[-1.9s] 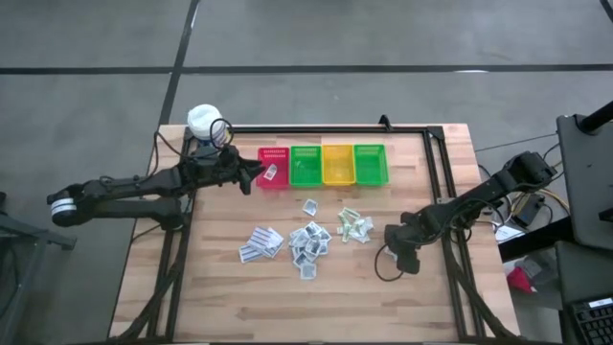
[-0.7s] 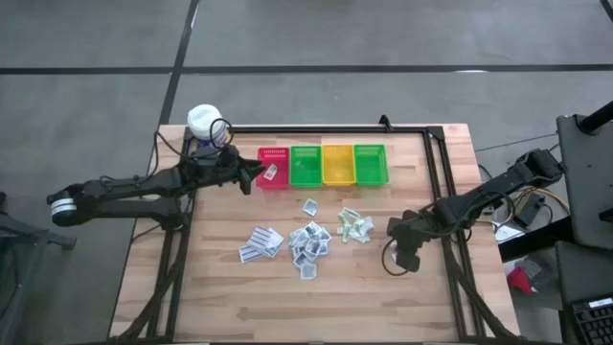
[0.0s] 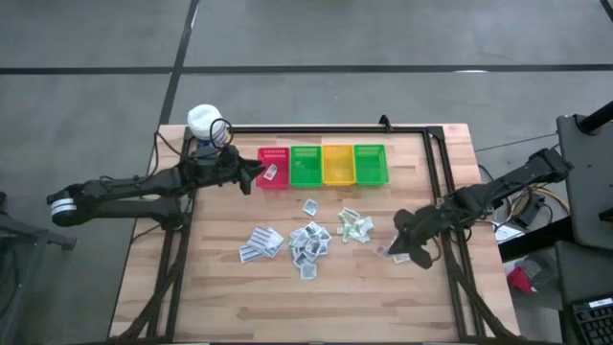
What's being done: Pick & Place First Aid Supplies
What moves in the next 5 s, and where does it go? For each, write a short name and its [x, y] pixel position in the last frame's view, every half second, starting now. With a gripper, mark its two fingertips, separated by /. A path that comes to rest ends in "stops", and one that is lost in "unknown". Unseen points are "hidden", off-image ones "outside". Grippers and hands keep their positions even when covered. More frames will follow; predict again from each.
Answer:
small white and red packet: [384, 252] [379, 244] [351, 214] [323, 183] [293, 184] [284, 181] [282, 180] [282, 181] [283, 182] [284, 181] [277, 177]
robot's left gripper: [262, 163]/[266, 167] [263, 163]/[266, 168] [270, 173]/[271, 179] [280, 179]/[280, 185] [282, 177]/[282, 184] [282, 174]/[282, 181] [282, 177]/[282, 183] [283, 179]/[283, 183] [284, 183]/[284, 183] [284, 179]/[284, 179] [274, 169]/[274, 169]
robot's right gripper: [388, 254]/[388, 254] [383, 247]/[383, 247] [364, 214]/[364, 214] [329, 181]/[329, 181] [296, 187]/[296, 187] [287, 186]/[287, 186] [288, 185]/[288, 185] [289, 184]/[289, 184] [289, 183]/[289, 183] [302, 188]/[302, 186] [325, 185]/[326, 179]

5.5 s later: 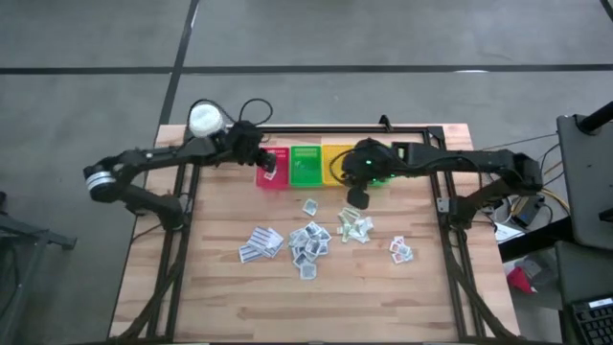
robot's left gripper: [272, 156]/[272, 156] [272, 166]/[272, 166] [273, 167]/[273, 167] [272, 165]/[276, 166] [271, 159]/[278, 162] [277, 157]/[282, 163] [273, 158]/[277, 165] [266, 158]/[268, 166] stops
robot's right gripper: [341, 181]/[341, 178] [356, 180]/[357, 176] [361, 179]/[362, 176] [361, 180]/[362, 176] [362, 180]/[362, 177] [372, 193]/[372, 190] [393, 229]/[393, 226] [404, 241]/[404, 239] [397, 241]/[397, 239] [394, 246]/[393, 243] [393, 248]/[393, 246]

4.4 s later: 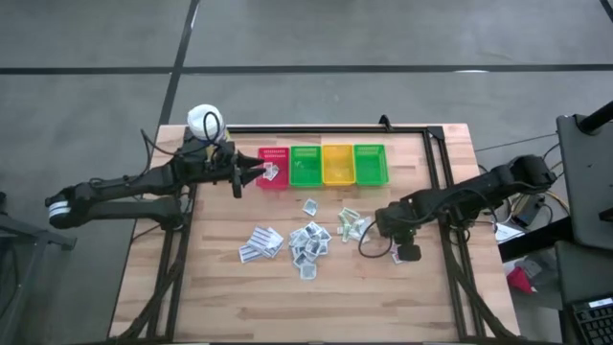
robot's right gripper: [395, 244]/[395, 241] [393, 248]/[393, 246] [389, 242]/[388, 239] [384, 236]/[384, 233] [391, 239]/[391, 237] [389, 240]/[389, 234] [388, 240]/[388, 233] [388, 238]/[388, 235] [387, 235]/[387, 235] [378, 228]/[378, 228] [351, 198]/[351, 198]

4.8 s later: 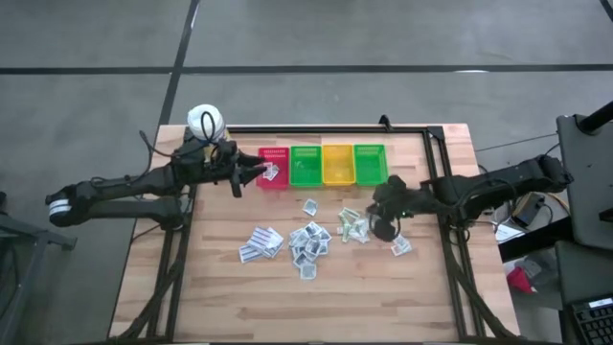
small white and red packet: [372, 218] [337, 194] [302, 170] [295, 162] [289, 155] [289, 155] [288, 156] hidden hidden hidden [272, 176]
robot's left gripper: [266, 160]/[267, 168] [276, 171]/[277, 179] [285, 168]/[286, 176] [285, 160]/[288, 168] [295, 155]/[298, 163] [300, 157]/[302, 161] [300, 160]/[300, 160] [284, 161]/[284, 161] [268, 163]/[268, 163] [271, 169]/[271, 169] [272, 173]/[272, 173]
robot's right gripper: [366, 209]/[366, 209] [331, 188]/[331, 188] [298, 159]/[298, 159] [289, 147]/[289, 147] [289, 148]/[289, 148] [292, 148]/[292, 148] [292, 150]/[292, 150] [316, 148]/[317, 147] [352, 149]/[353, 147] [367, 148]/[368, 147] [364, 152]/[365, 151]

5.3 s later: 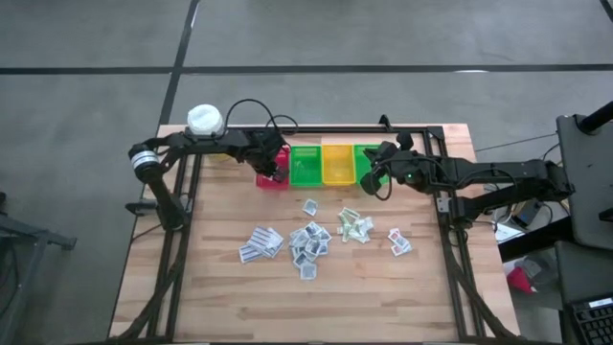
robot's left gripper: [274, 172]/[274, 172] [269, 169]/[275, 173] [270, 156]/[276, 163] [276, 153]/[281, 162] [271, 154]/[275, 162] stops
robot's right gripper: [364, 152]/[365, 151] [364, 152]/[365, 151] [363, 181]/[364, 180] [388, 216]/[388, 214] [404, 231]/[404, 230] [405, 237]/[407, 230] [406, 240]/[411, 232] [400, 241]/[404, 234] [398, 241]/[401, 235] [396, 237]/[397, 235] [401, 235]/[401, 235]

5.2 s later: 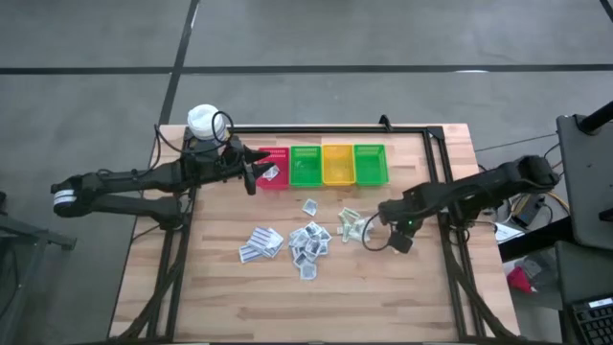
small white and red packet: hidden [370, 224] [369, 224] [352, 188] [320, 172] [292, 164] [290, 162] [290, 162] [287, 163] [275, 169] [269, 173]
robot's left gripper: [270, 154]/[274, 162] [271, 155]/[275, 163] [272, 156]/[275, 165] [278, 161]/[280, 170] [286, 163]/[289, 172] [290, 163]/[293, 172] [289, 157]/[292, 165] [290, 161]/[290, 161] [285, 159]/[285, 159] [263, 158]/[263, 158] [272, 163]/[272, 163]
robot's right gripper: [403, 232]/[403, 232] [371, 222]/[371, 222] [374, 227]/[374, 227] [353, 187]/[353, 187] [318, 162]/[319, 162] [296, 160]/[296, 160] [295, 161]/[295, 161] [293, 164]/[293, 164] [309, 169]/[309, 169] [321, 162]/[321, 162] [334, 155]/[334, 155]

